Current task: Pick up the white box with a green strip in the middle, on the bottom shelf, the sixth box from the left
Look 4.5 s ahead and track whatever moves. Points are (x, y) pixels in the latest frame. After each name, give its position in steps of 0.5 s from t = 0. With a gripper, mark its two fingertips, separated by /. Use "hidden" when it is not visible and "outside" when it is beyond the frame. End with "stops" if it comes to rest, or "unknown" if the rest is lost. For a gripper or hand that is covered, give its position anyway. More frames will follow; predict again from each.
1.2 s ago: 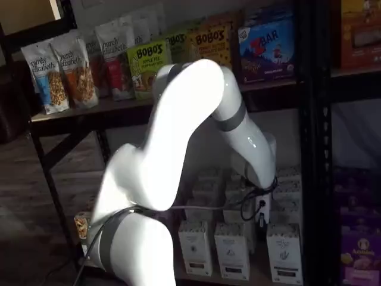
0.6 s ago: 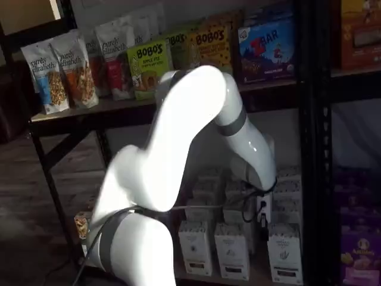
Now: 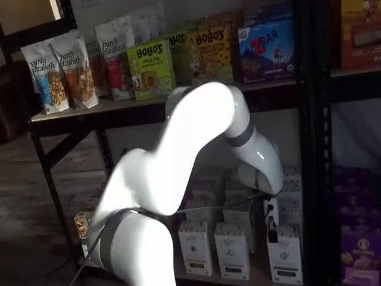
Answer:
white box with green strip: (285, 254) (285, 254) (285, 254) (285, 254) (285, 254) (285, 254) (284, 254) (277, 255) (270, 256) (264, 256)
gripper: (273, 240)/(273, 219) (277, 242)/(276, 222) (278, 245)/(278, 227) (278, 244)/(278, 227) (277, 242)/(277, 228) (277, 242)/(277, 227) (276, 242)/(276, 231) (273, 242)/(273, 231) (263, 242)/(264, 230) (250, 241)/(252, 230)

